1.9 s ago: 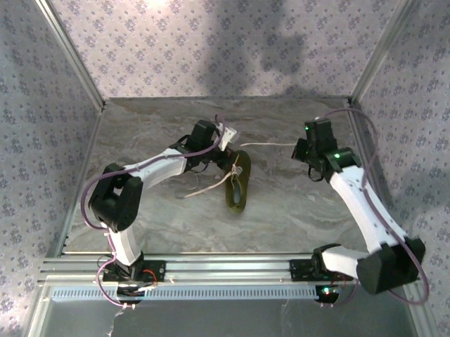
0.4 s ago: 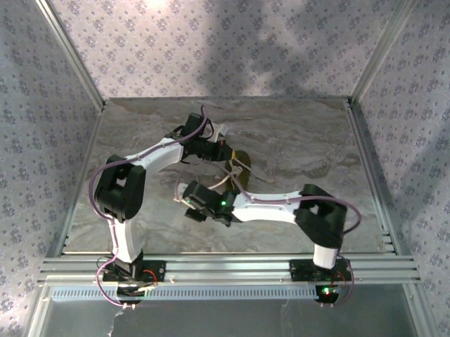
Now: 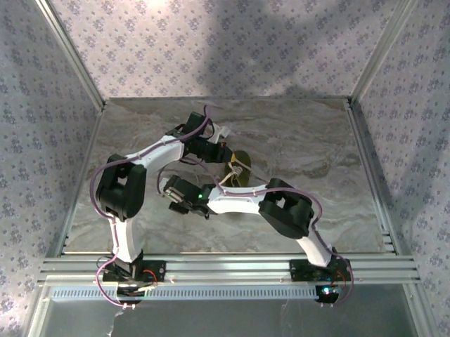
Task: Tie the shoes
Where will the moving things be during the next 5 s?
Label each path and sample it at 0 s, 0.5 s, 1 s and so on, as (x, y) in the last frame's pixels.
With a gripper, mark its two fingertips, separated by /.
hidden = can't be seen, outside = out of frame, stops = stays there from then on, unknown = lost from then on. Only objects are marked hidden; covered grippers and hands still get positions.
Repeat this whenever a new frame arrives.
white shoelace: (233, 173) (234, 173) (236, 174) (238, 174) (240, 173) (241, 170) (242, 167) stops
robot's left gripper: (234, 160)/(234, 160) (234, 162)/(234, 162) (235, 162)/(235, 162) (237, 164)/(237, 164) (236, 165)/(236, 165) (237, 166)/(237, 166) (237, 171)/(237, 171) (235, 171)/(235, 171) (234, 172)/(234, 172) (231, 161)/(231, 161) (232, 157)/(232, 157)
robot's right gripper: (175, 202)/(183, 188) (177, 198)/(180, 193) (187, 209)/(187, 208) (226, 178)/(226, 178) (261, 156)/(261, 156) (251, 145)/(251, 145) (235, 133)/(235, 133) (223, 131)/(223, 131) (241, 141)/(254, 144) (254, 148)/(272, 147) (246, 155)/(254, 152)

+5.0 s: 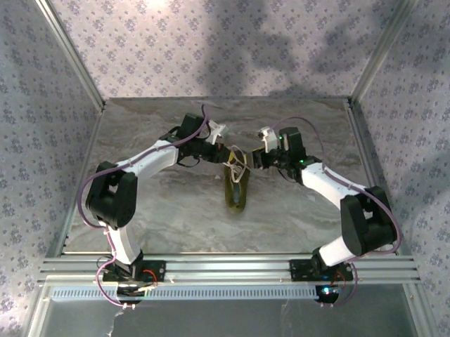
robot's left gripper: (232, 157)/(232, 157) (233, 157)/(233, 157) (232, 158)/(232, 158) (230, 156)/(230, 156) (232, 158)/(232, 158) (233, 157)/(233, 157) (217, 150)/(223, 149) (213, 158)/(221, 156) (221, 162)/(225, 161) (218, 162)/(218, 162) (214, 163)/(214, 163)
robot's right gripper: (245, 156)/(254, 152) (239, 158)/(248, 154) (238, 160)/(251, 153) (230, 166)/(239, 160) (225, 164)/(234, 159) (228, 161)/(231, 159) (233, 159)/(234, 159) stops

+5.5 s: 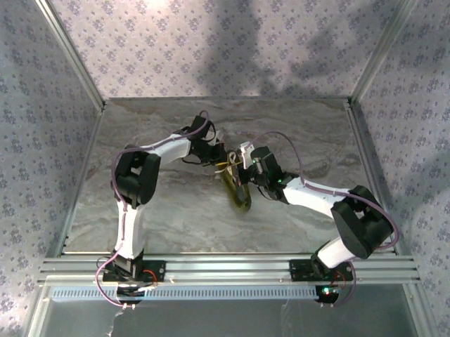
robot's left gripper: (227, 162)/(227, 162) (214, 163)/(222, 161) (215, 173)/(222, 171) (218, 172)/(224, 171) (219, 173)/(224, 172) (221, 175)/(221, 175) (218, 175)/(221, 174) (219, 177)/(226, 176) (221, 178)/(224, 178) (221, 178)/(224, 177) (218, 175)/(223, 175)

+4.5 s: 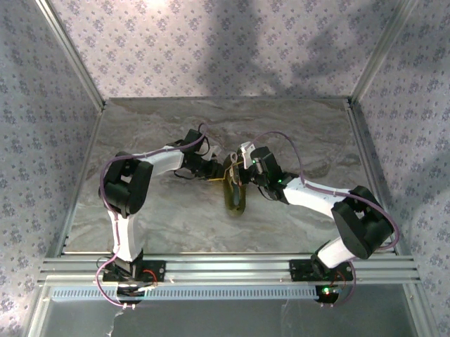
olive green shoe: (235, 184) (235, 184) (235, 184) (235, 184) (235, 184) (236, 183) (239, 181) (242, 180) stops
white shoelace: (233, 168) (233, 168) (233, 168) (233, 168) (233, 168) (233, 167) (231, 165) (229, 163) (238, 168) (245, 173) (249, 174)
robot's left gripper: (221, 178)/(224, 177) (218, 175)/(223, 175) (219, 175)/(223, 175) (220, 176)/(222, 176) (221, 176)/(221, 176) (211, 175)/(211, 175) (196, 172)/(196, 172) (191, 181)/(191, 181) (217, 197)/(217, 197) (252, 202)/(252, 202) (256, 200)/(265, 206)
robot's right gripper: (234, 166)/(234, 166) (234, 166)/(234, 166) (234, 166)/(234, 166) (234, 166)/(234, 166) (234, 166)/(234, 166) (241, 160)/(241, 160) (239, 159)/(239, 159) (242, 157)/(242, 157) (244, 157)/(244, 157) (245, 155)/(245, 155) (247, 155)/(247, 155)

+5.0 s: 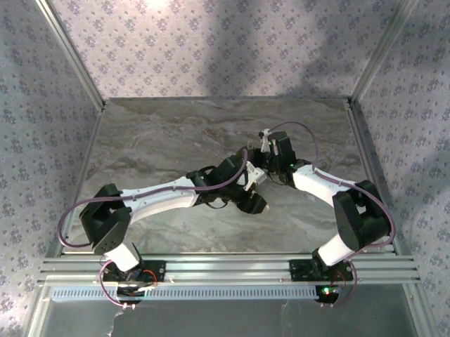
robot's left gripper: (256, 199)/(265, 206) (221, 170)/(226, 171) (218, 160)/(225, 160) (226, 152)/(237, 151) (235, 155)/(252, 157) (242, 155)/(250, 155) (245, 154)/(250, 154) (246, 155)/(247, 155) (240, 157)/(240, 157) (237, 160)/(237, 160) (236, 161)/(236, 161)
robot's right gripper: (247, 155)/(247, 155) (247, 157)/(247, 157) (242, 158)/(247, 157) (263, 148)/(272, 148) (288, 157)/(297, 160) (288, 158)/(296, 160) (288, 159)/(296, 161) (285, 162)/(293, 164) (264, 176)/(265, 176) (257, 174)/(262, 174) (280, 168)/(290, 171)

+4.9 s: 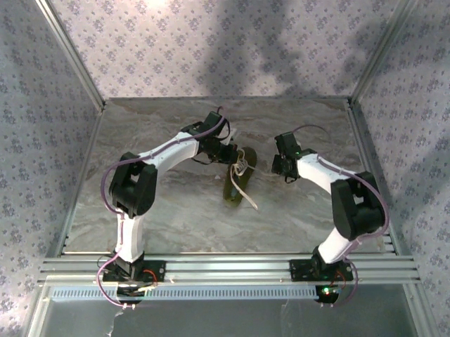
robot's right gripper: (278, 167)/(288, 169) (278, 167)/(287, 171) (280, 168)/(281, 169) (296, 166)/(296, 166) (307, 174)/(307, 174) (302, 178)/(305, 179) (265, 183)/(276, 181) (248, 200)/(256, 197) (247, 202)/(249, 201) (249, 190)/(250, 190) (264, 193)/(264, 193)

